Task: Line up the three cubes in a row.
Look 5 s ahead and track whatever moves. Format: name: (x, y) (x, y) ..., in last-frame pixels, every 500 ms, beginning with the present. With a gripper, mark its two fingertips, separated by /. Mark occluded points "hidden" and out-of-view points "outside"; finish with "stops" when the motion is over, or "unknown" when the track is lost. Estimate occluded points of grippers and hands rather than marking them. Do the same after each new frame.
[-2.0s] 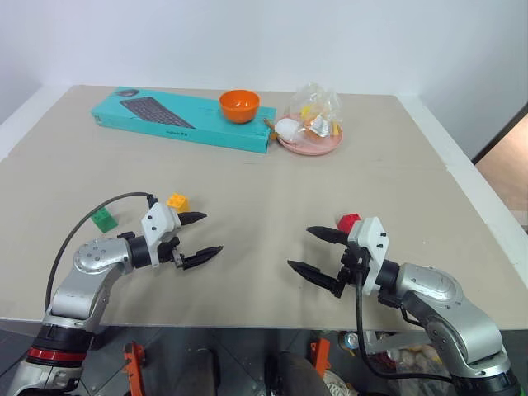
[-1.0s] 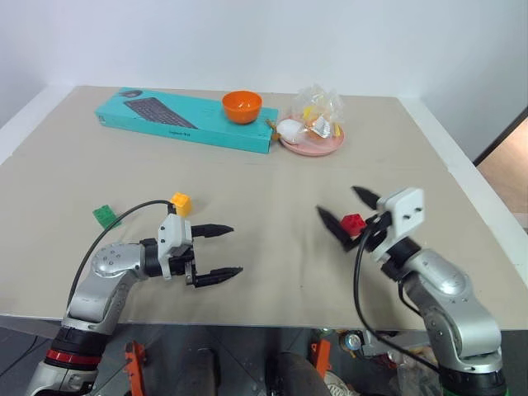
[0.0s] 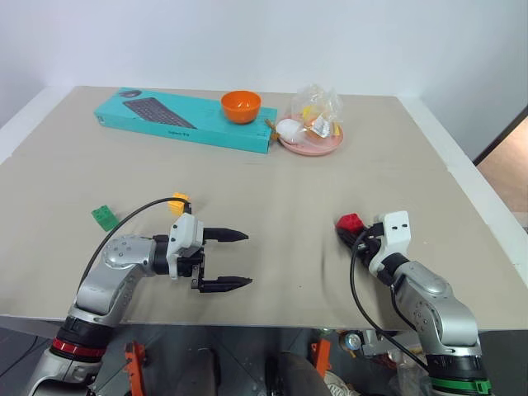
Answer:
red cube: (350, 225) (313, 229) (266, 233) (267, 241) stops
green cube: (105, 219) (102, 220) (98, 221) (98, 221) (98, 221) (98, 221) (98, 221) (97, 221) (95, 220) (128, 186) (212, 229)
left gripper: (249, 237)/(253, 280) (235, 236)/(244, 275) (219, 234)/(233, 271) (219, 230)/(233, 267) (182, 210)/(205, 238) (135, 211)/(164, 222) (88, 213)/(122, 206) (83, 216)/(110, 208) (87, 221)/(102, 216) (116, 189)/(139, 186) (211, 220)/(217, 238)
right gripper: (356, 219)/(336, 227) (316, 222)/(302, 234) (266, 225)/(261, 243) (266, 230)/(262, 254) (266, 199)/(258, 236) (260, 190)/(251, 228) (254, 182)/(243, 219) (254, 180)/(243, 218) (257, 181)/(246, 219) (261, 181)/(250, 219) (283, 205)/(276, 244)

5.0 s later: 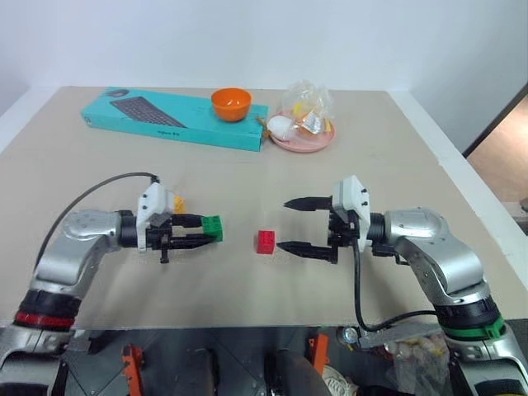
green cube: (212, 229) (219, 238) (223, 244) stops
yellow cube: (172, 205) (172, 205) (172, 205) (172, 205) (172, 205) (172, 205) (169, 204) (168, 216) (176, 240) (184, 245) (185, 244)
left gripper: (211, 220)/(217, 238) (219, 229)/(222, 246) (224, 234)/(226, 252) (224, 229)/(220, 262) (184, 177)/(205, 204) (156, 183)/(187, 192) (160, 196)/(184, 202) (164, 208)/(180, 218) (180, 230)/(187, 249) (190, 235)/(194, 255) (192, 232)/(195, 254)
right gripper: (283, 205)/(276, 244) (290, 205)/(279, 243) (293, 206)/(281, 245) (294, 206)/(282, 244) (294, 205)/(283, 243) (294, 205)/(284, 243) (295, 205)/(284, 243) (295, 204)/(285, 242) (295, 205)/(285, 243) (296, 209)/(287, 246) (296, 211)/(287, 248)

